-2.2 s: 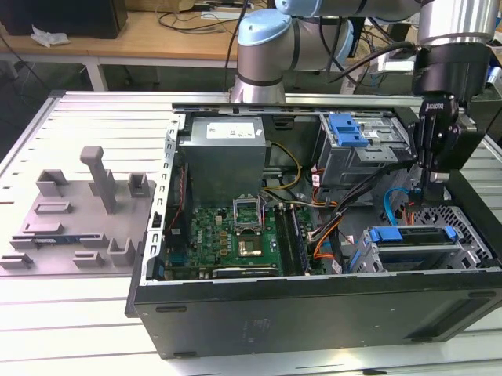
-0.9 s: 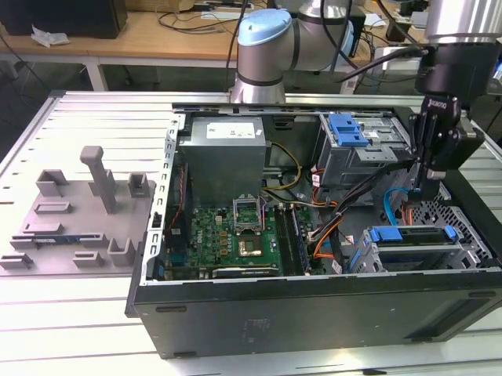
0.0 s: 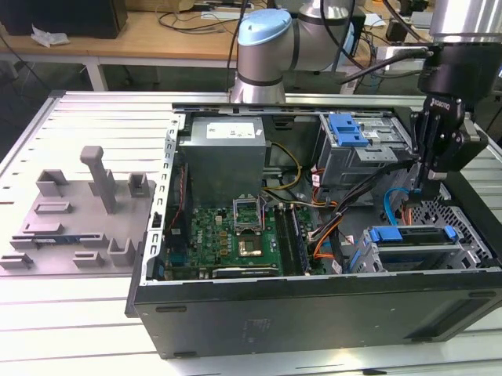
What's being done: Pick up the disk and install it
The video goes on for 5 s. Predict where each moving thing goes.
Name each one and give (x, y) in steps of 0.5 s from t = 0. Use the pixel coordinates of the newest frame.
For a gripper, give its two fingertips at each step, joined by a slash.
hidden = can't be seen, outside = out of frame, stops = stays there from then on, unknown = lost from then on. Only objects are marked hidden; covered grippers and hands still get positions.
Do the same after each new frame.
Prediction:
black SATA power connector: (425, 200) (424, 198) (425, 200) (428, 206) (431, 212) (430, 215) (429, 217) (431, 218) stops
gripper: (425, 191)/(428, 194) (422, 189)/(424, 192) (424, 189)/(427, 192) (427, 191)/(429, 194) (432, 200)/(434, 204) (432, 207)/(434, 211) (431, 209)/(434, 213) (432, 209)/(434, 213) (436, 212)/(439, 216) stops

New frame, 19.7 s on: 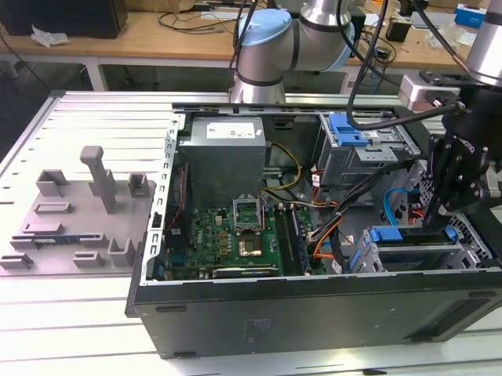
gripper: (434, 220)/(436, 224) (433, 221)/(435, 225) (433, 222)/(435, 226) (432, 223)/(434, 227) (432, 224)/(434, 228) (431, 226)/(434, 229) (430, 216)/(440, 234) (436, 197)/(455, 227) (438, 186)/(464, 225) stops

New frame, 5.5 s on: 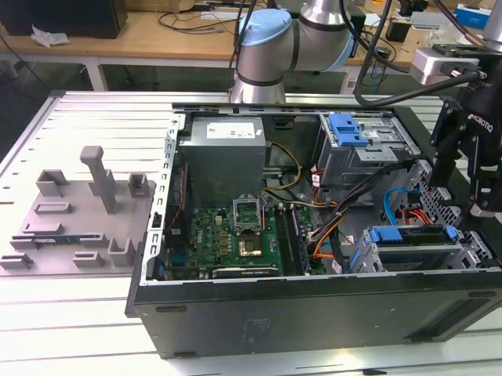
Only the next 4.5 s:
gripper: (438, 187)/(465, 226) (438, 187)/(466, 226) (423, 165)/(447, 196) (419, 170)/(445, 199) (415, 176)/(438, 201) (413, 184)/(434, 205) (412, 188)/(428, 204) (411, 188)/(426, 204) (407, 191)/(420, 203) (407, 191)/(418, 200)

